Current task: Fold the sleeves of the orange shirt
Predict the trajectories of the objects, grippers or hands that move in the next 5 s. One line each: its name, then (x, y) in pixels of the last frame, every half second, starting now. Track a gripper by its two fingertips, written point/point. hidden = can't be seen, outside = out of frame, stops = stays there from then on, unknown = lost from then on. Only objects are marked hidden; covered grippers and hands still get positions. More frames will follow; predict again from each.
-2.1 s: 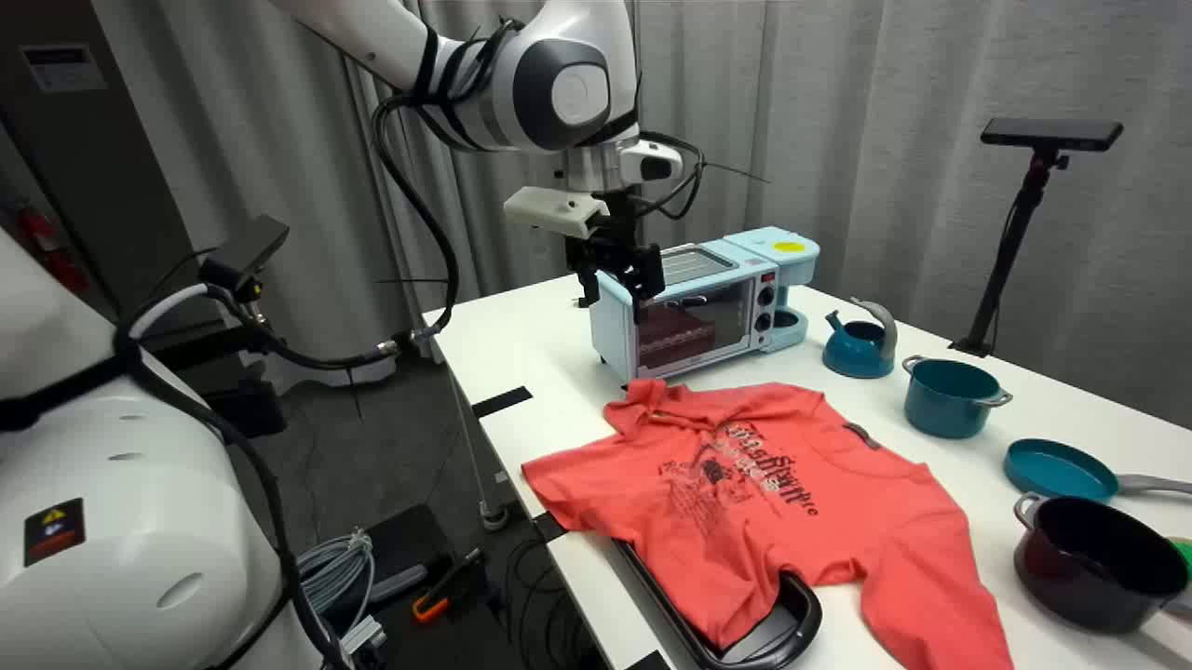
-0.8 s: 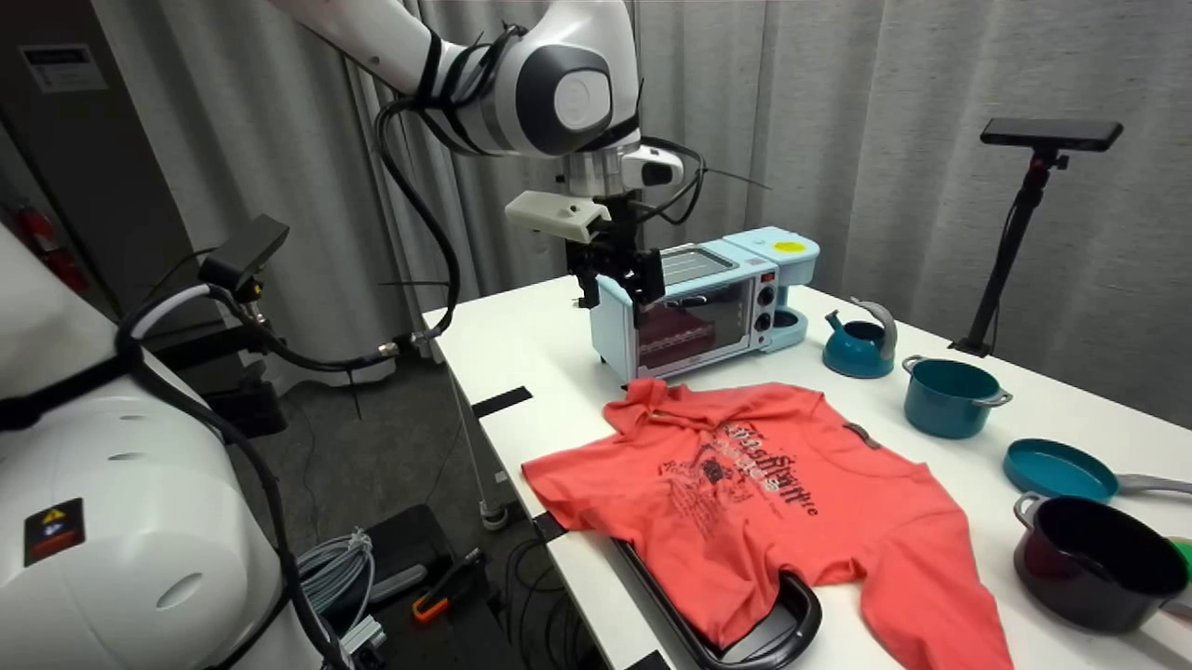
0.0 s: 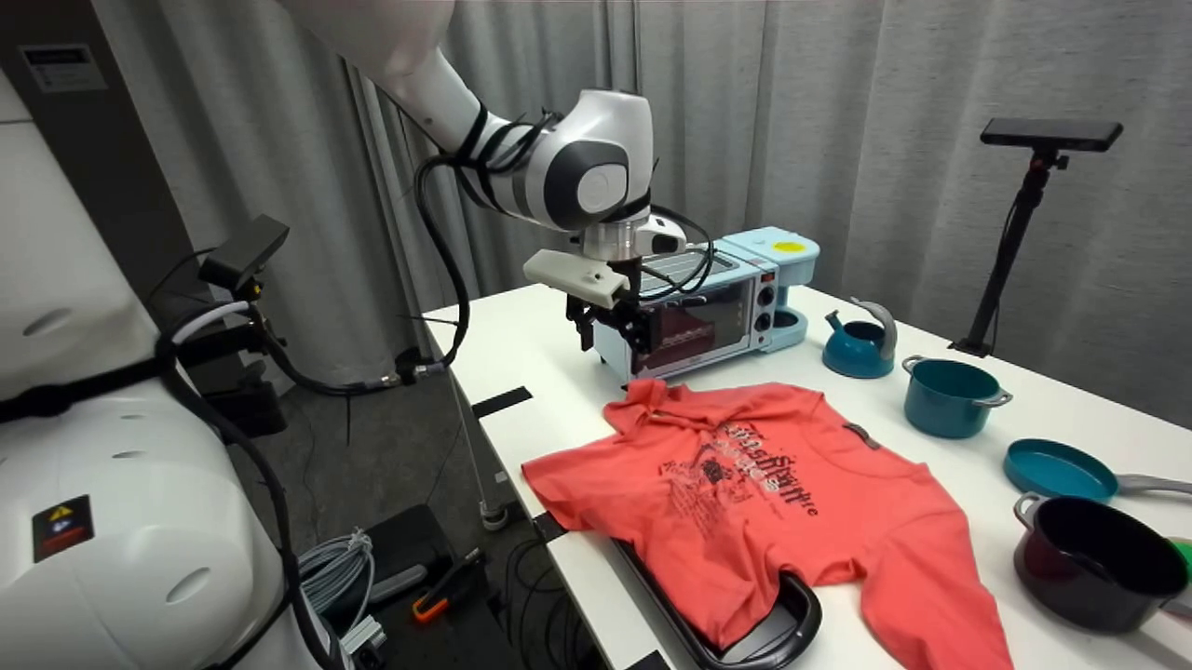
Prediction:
gripper: (637, 369)/(591, 348) (638, 394)/(594, 373) (649, 409)/(606, 390) (681, 414)/(636, 395) (704, 410)/(656, 391) (703, 410)/(656, 391) (674, 410)/(627, 393) (602, 438)/(561, 424) (572, 439)/(556, 435) (588, 428)/(588, 428) (638, 402)/(638, 402)

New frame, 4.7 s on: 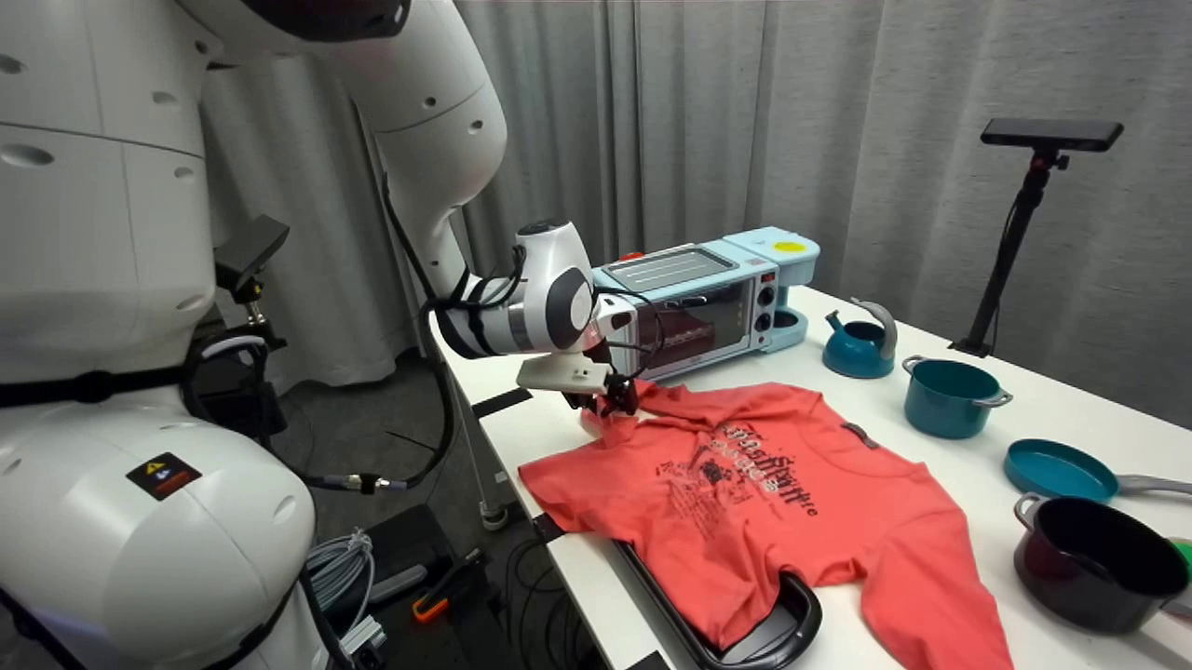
gripper: (605, 419)/(605, 419) (657, 395)/(657, 395) (736, 375)/(736, 375) (805, 394)/(805, 394) (852, 413)/(838, 411) (858, 421)/(811, 410) (855, 409)/(795, 395) (853, 409)/(793, 395) (887, 447)/(826, 422) (989, 527)/(919, 481) (1065, 560)/(983, 504)

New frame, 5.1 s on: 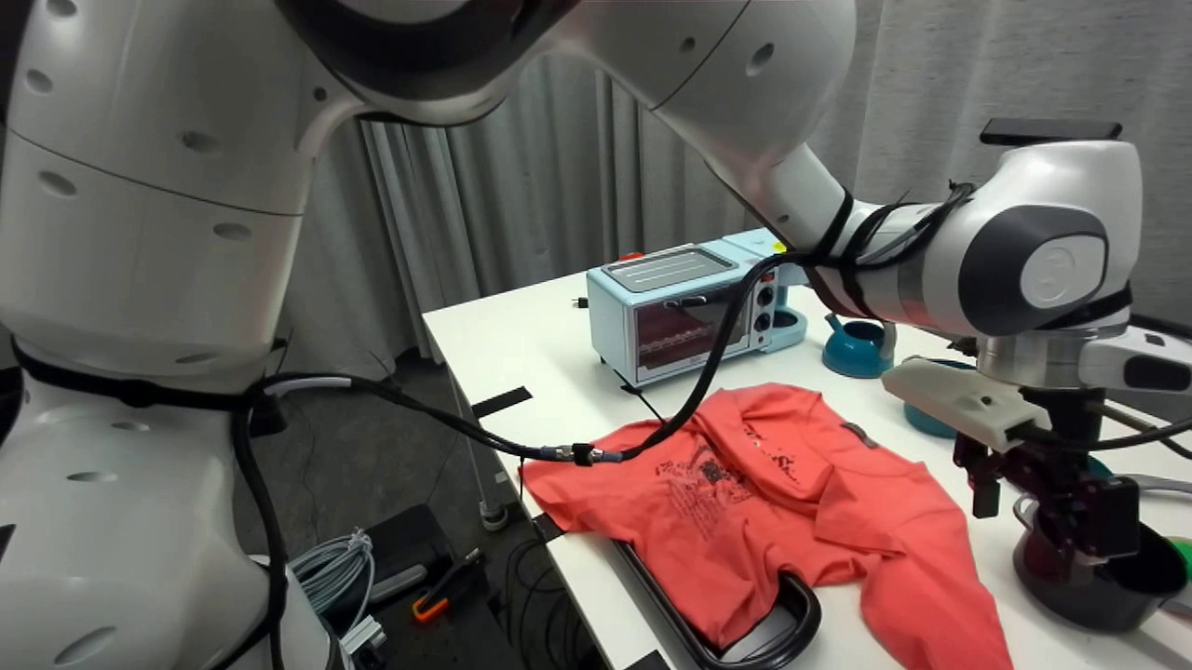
orange shirt: (782, 512) (782, 512) (782, 512) (782, 512) (782, 512) (786, 513) (789, 514) (787, 512) (765, 497) (753, 489) (746, 495)
gripper: (1072, 578)/(989, 519) (1063, 644)/(980, 573) outside/(972, 644) outside outside outside outside (1059, 508)/(1058, 507) (979, 360)/(978, 359) (874, 291)/(873, 290) (838, 299)/(811, 279)

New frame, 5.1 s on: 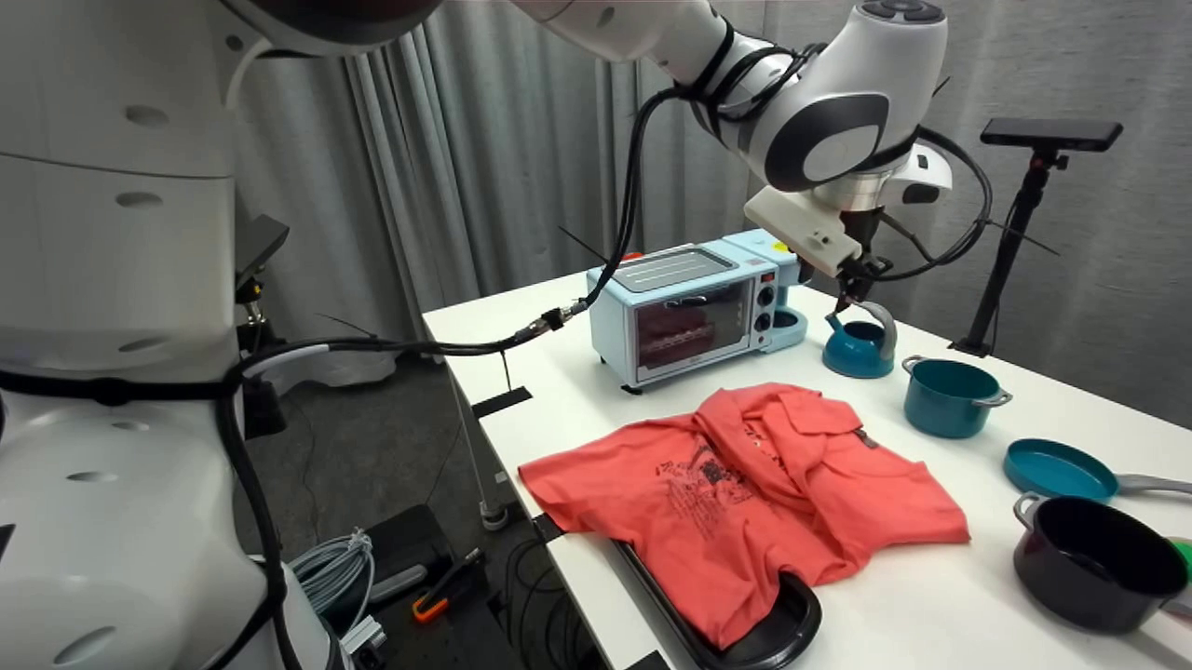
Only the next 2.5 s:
gripper: (842, 309)/(808, 283) (886, 348)/(833, 308) (926, 360)/(860, 318) (935, 338)/(861, 296) (916, 327)/(842, 285) (913, 329)/(839, 286)

